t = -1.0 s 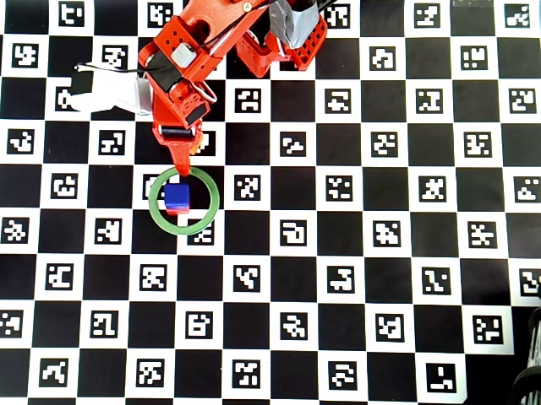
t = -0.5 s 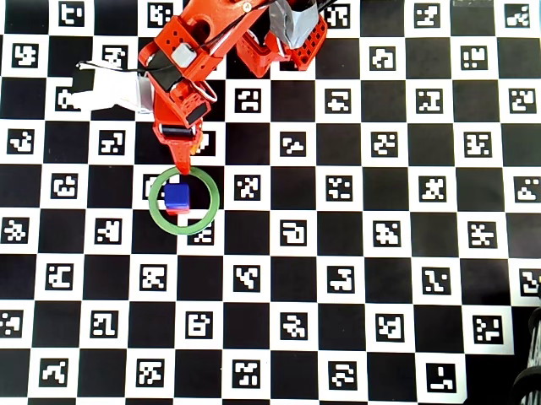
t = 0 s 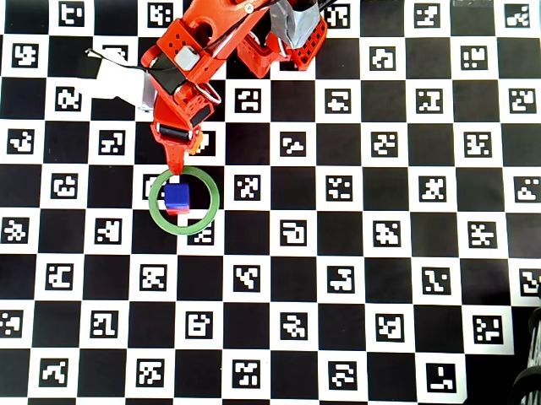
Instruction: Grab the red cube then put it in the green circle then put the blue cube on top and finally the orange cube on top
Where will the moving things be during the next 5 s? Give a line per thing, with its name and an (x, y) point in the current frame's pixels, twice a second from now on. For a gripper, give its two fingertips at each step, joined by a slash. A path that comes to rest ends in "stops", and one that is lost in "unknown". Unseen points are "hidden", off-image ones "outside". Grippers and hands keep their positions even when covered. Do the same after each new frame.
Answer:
orange cube: (189, 138) (189, 138) (189, 138) (191, 137) (193, 136) (181, 140) (170, 145) hidden hidden hidden hidden
red robot gripper: (178, 175)/(191, 123) (169, 175)/(194, 124) (165, 174)/(196, 124) (174, 162)/(197, 124) (186, 147)/(198, 125) (177, 152)/(184, 129) (168, 158)/(171, 133) (167, 172)/(168, 146) (171, 191)/(172, 165) (173, 202)/(174, 176) (172, 202)/(172, 176)

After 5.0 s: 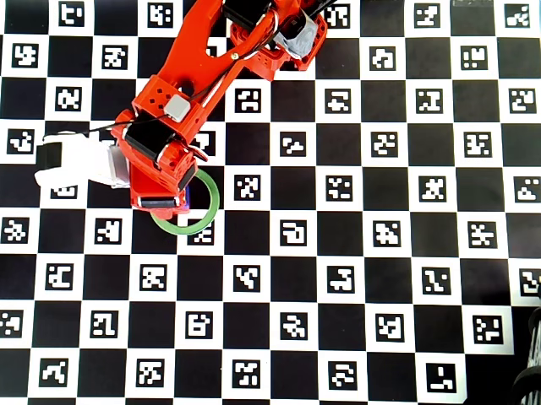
red robot gripper: (172, 202)/(172, 176) (174, 203)/(174, 178) (175, 203)/(176, 178) (172, 219)/(175, 178) (171, 227)/(175, 173) (190, 214)/(192, 168) (222, 195)/(220, 166) (253, 175)/(247, 164) (268, 163)/(260, 160) (276, 153)/(267, 152) (279, 150)/(269, 150)

